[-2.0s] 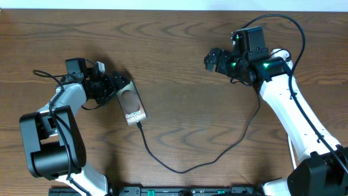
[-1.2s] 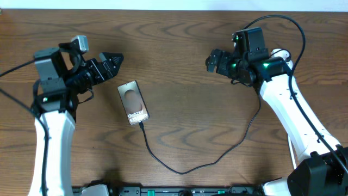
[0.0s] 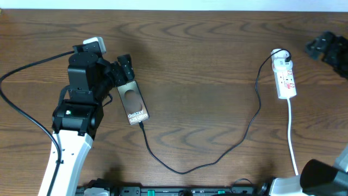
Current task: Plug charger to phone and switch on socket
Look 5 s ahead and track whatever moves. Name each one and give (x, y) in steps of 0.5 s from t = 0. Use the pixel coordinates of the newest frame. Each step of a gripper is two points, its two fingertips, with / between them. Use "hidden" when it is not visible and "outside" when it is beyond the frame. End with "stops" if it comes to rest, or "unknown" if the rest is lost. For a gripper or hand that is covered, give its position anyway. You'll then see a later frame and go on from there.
robot's right gripper: (310, 48)/(336, 64) (303, 59)/(327, 72) (291, 71)/(312, 81) (286, 73)/(306, 80) (278, 68)/(297, 71) (280, 64)/(299, 66) (276, 64)/(295, 65) (272, 67)/(291, 70) (272, 67)/(290, 71) stops

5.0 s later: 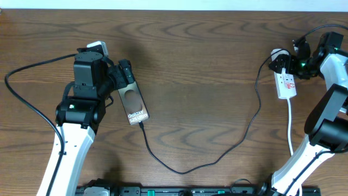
robot's right gripper: (270, 66)/(289, 70) (269, 66)/(288, 71) (269, 66)/(288, 71) (268, 68)/(287, 73) (268, 68)/(287, 73) (268, 70)/(287, 77) (282, 71)/(304, 79) (295, 61)/(320, 70) (305, 42)/(331, 54) (302, 36)/(325, 50) (302, 36)/(325, 50)

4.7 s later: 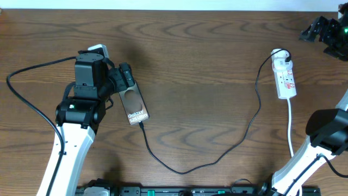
robot's left gripper: (105, 74)/(130, 67) (105, 74)/(130, 67) (104, 76)/(130, 70) (91, 78)/(118, 70) (83, 88)/(114, 88) (90, 101)/(120, 102) (88, 113)/(114, 109) stops

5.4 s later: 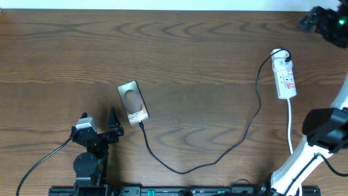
robot's right gripper: (298, 22)/(323, 34) (266, 11)/(295, 13) (254, 52)/(283, 50) (254, 92)/(284, 90) (251, 113)/(280, 113) (260, 110)/(290, 113) stops

